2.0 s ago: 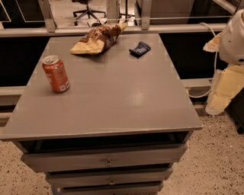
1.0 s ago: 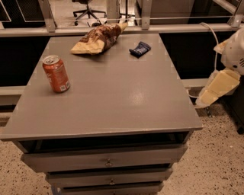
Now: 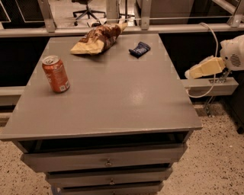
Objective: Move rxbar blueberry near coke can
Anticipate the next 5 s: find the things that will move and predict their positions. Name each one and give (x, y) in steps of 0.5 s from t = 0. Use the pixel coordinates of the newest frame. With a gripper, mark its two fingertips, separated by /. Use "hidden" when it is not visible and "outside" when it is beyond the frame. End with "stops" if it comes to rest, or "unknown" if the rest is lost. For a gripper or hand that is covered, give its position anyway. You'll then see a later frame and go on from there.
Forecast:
white gripper with yellow fingers: (186, 75)/(221, 43) (181, 73)/(216, 43) (176, 70)/(212, 43) (166, 65)/(202, 44) (157, 61)/(193, 43) (151, 61)/(184, 43) (146, 63)/(177, 46) (142, 58)/(172, 41) (138, 43)/(169, 30) (135, 41)/(164, 27) (132, 44)/(160, 29)

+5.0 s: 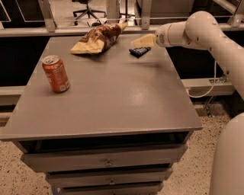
blue rxbar blueberry bar: (140, 50) (140, 50) (140, 50) (137, 50) (134, 49) (132, 47) (128, 42) (117, 50) (109, 59) (106, 61) (98, 64)
white gripper with yellow fingers: (132, 44)/(160, 29) (129, 50)/(157, 34) (126, 56)/(152, 39) (127, 57)/(143, 45) (128, 54)/(139, 45) (126, 51)/(136, 42) (124, 47)/(133, 38) (114, 56)/(122, 44) (106, 65)/(113, 51) (104, 67)/(110, 53) (96, 70)/(102, 56)

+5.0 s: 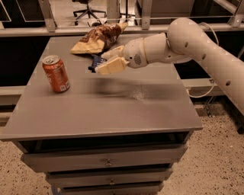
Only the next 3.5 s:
blue rxbar blueberry bar: (98, 64) (88, 71) (80, 78) (77, 83) (76, 86) (77, 88) stops
white gripper with yellow fingers: (96, 70)/(102, 56) (85, 77)/(92, 63) (77, 84)/(83, 69) (74, 90)/(81, 74) (72, 93)/(80, 77) (73, 94)/(86, 73) (76, 99)/(96, 66) (86, 94)/(108, 63)

